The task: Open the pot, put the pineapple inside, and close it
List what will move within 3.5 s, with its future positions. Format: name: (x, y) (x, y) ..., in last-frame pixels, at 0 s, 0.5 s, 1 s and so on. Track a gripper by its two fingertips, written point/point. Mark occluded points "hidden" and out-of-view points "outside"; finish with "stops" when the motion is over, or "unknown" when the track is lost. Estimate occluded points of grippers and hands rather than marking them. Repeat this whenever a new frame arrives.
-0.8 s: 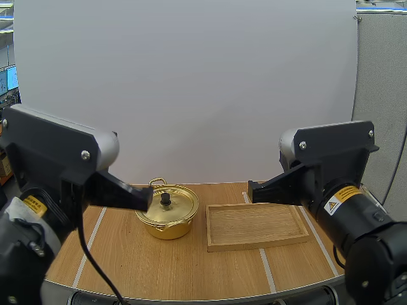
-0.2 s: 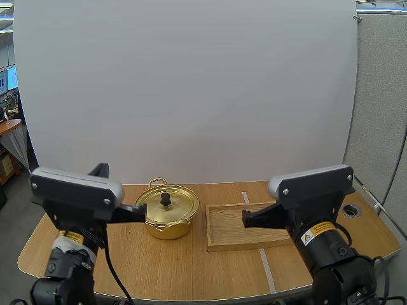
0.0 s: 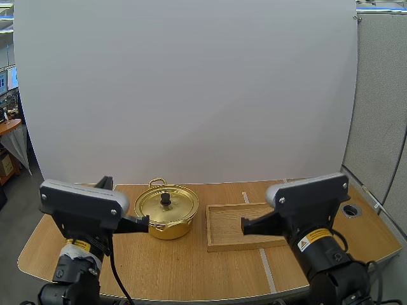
left gripper: (109, 179)/(147, 225) (114, 192)/(151, 234) (110, 213)/(158, 248) (97, 227)/(155, 248) stops
right gripper: (243, 227)/(291, 202) (240, 249)/(286, 220) (238, 259)/(285, 228) (241, 257)/(289, 229) stops

